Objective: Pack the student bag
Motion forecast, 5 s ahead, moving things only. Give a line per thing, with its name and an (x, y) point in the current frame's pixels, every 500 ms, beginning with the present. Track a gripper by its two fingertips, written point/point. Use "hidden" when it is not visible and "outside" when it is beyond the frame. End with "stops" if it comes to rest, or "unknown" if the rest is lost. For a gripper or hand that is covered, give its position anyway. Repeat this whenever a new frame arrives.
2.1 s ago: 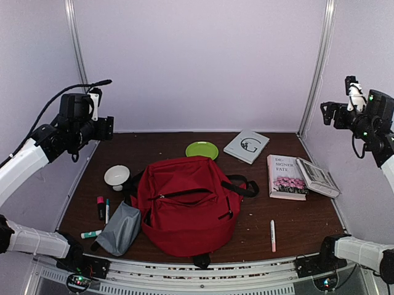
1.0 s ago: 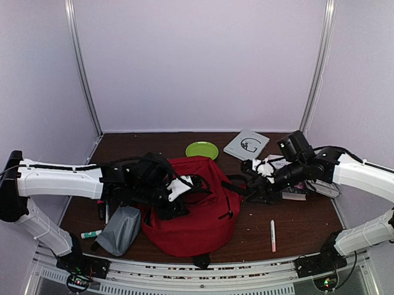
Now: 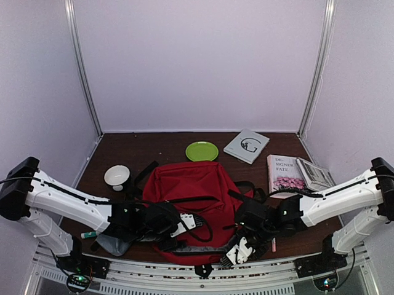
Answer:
red backpack: (192, 212) (194, 212) (194, 212) (191, 211) (188, 207) (188, 207) (188, 207) (188, 207) (189, 206) (192, 203) (193, 201)
left gripper: (181, 246)/(175, 248) (183, 254)/(177, 257) (184, 257)/(179, 259) (175, 263)/(170, 265) (176, 265)/(171, 267) (176, 265)/(171, 267) (175, 265)/(170, 267) (175, 265)/(170, 267) (175, 265)/(170, 266) (173, 257)/(167, 258) (170, 233)/(162, 237)
right gripper: (246, 259)/(251, 256) (252, 238)/(257, 237) (235, 217)/(241, 216) (234, 239)/(240, 238) (233, 225)/(238, 223) (230, 218)/(235, 217) (228, 216)/(233, 214) (227, 220)/(232, 218) (224, 216)/(229, 214) (218, 179)/(222, 180) (215, 162)/(218, 165)

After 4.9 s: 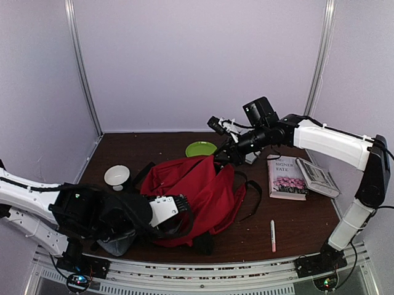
left gripper: (169, 232)/(161, 237) (173, 236)/(165, 240) (185, 243)/(177, 246) (183, 229)/(176, 233) (173, 202)/(165, 208) (177, 219)/(166, 227) (174, 231)/(165, 237) (172, 236)/(165, 241) (172, 230)/(162, 237) (186, 232)/(177, 238) (190, 219)/(181, 226)
right gripper: (215, 159)/(217, 162) (217, 177)/(220, 179) (216, 178)/(219, 181) (219, 175)/(223, 179) (226, 173)/(232, 176) (237, 199)/(248, 203) (239, 223)/(248, 221) (231, 215)/(236, 214) (216, 169)/(220, 171) (216, 166)/(220, 168) (217, 169)/(223, 172)

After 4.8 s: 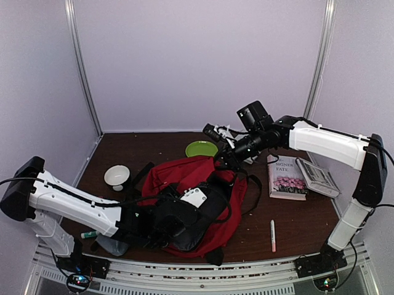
left gripper: (190, 224)/(182, 231) (188, 208)/(181, 215) (178, 201)/(171, 208) (167, 207)/(160, 216) (185, 210)/(177, 222) (202, 205)/(194, 216) (197, 198)/(190, 207) (192, 196)/(185, 202) (190, 195)/(185, 201) (188, 195)/(183, 201) (187, 195)/(182, 200)
right gripper: (216, 165)/(220, 168) (220, 178)/(229, 180) (225, 201)/(238, 202) (228, 215)/(237, 216) (218, 183)/(223, 185) (210, 165)/(214, 168) (214, 168)/(222, 173) (262, 176)/(272, 184) (302, 188)/(311, 196) (307, 195)/(315, 202) (308, 193)/(315, 198)

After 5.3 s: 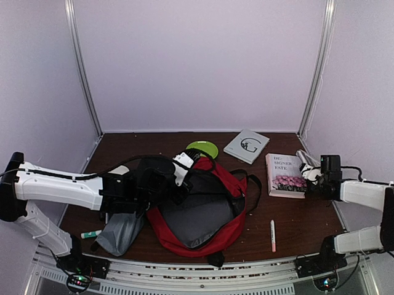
grey book with photo cover: (315, 170) (294, 151) (256, 184) (221, 207) (198, 213) (194, 208) (198, 207) (201, 209) (201, 210) (199, 204) (197, 196)
left gripper: (186, 194)/(181, 200) (186, 188)/(182, 194) (188, 180)/(184, 185) (185, 179)/(182, 183) (179, 175)/(175, 179) (179, 175)/(175, 179) (177, 175)/(173, 179) (173, 175)/(169, 179) stops
right gripper: (309, 187)/(314, 191) (305, 164)/(307, 170) (282, 186)/(280, 194) (250, 204)/(250, 212) (218, 206)/(220, 213) (210, 197)/(212, 204) (213, 196)/(218, 205) (217, 209)/(230, 224) (212, 231)/(222, 235) (207, 227)/(216, 229) (214, 214)/(223, 215)

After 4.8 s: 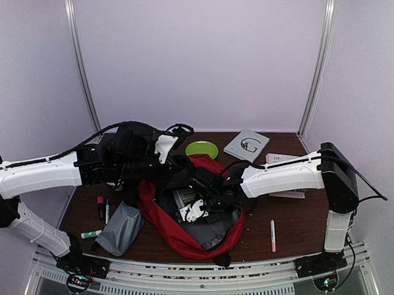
Designer Fate book with pink flowers: (286, 175) (286, 175) (286, 175) (286, 175) (286, 175) (286, 175) (284, 174) (281, 172) (280, 154) (254, 172) (227, 211)
left gripper: (170, 176)/(166, 180) (177, 176)/(173, 181) (180, 178)/(176, 183) (182, 178)/(178, 183) (182, 178)/(179, 183) (184, 179)/(180, 184) (185, 180)/(181, 184) (185, 180)/(181, 184) (184, 180)/(181, 184) (182, 173)/(179, 177) (180, 164)/(176, 168)
right gripper: (204, 216)/(212, 216) (234, 211)/(244, 213) (287, 184)/(299, 191) (309, 181)/(314, 184) (306, 181)/(309, 185) (302, 183)/(304, 188) (300, 182)/(302, 187) (298, 181)/(300, 184) (300, 168)/(302, 171) (286, 184)/(288, 187) (264, 214)/(267, 217)

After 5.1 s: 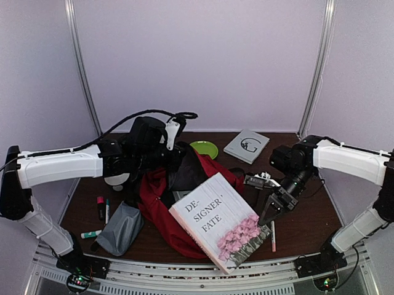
Designer Fate book with pink flowers: (220, 222) (217, 233) (214, 237) (215, 228) (217, 225) (219, 223) (217, 222) (207, 213) (195, 198) (191, 191) (190, 191)
left gripper: (179, 162)/(175, 166) (176, 157)/(172, 161) (181, 164)/(178, 168) (183, 167)/(180, 172) (185, 170)/(181, 174) (186, 172)/(182, 176) (186, 172)/(183, 177) (186, 176)/(183, 180) (184, 178)/(180, 183) (180, 178)/(177, 182) (180, 178)/(177, 183)
right gripper: (259, 222)/(262, 225) (251, 230)/(254, 233) (248, 233)/(251, 235) (247, 223)/(250, 226) (254, 218)/(257, 224) (260, 214)/(263, 223) (248, 242)/(259, 245) (232, 238)/(243, 241) (210, 224)/(220, 225) (206, 217)/(215, 218) (204, 218)/(214, 219)

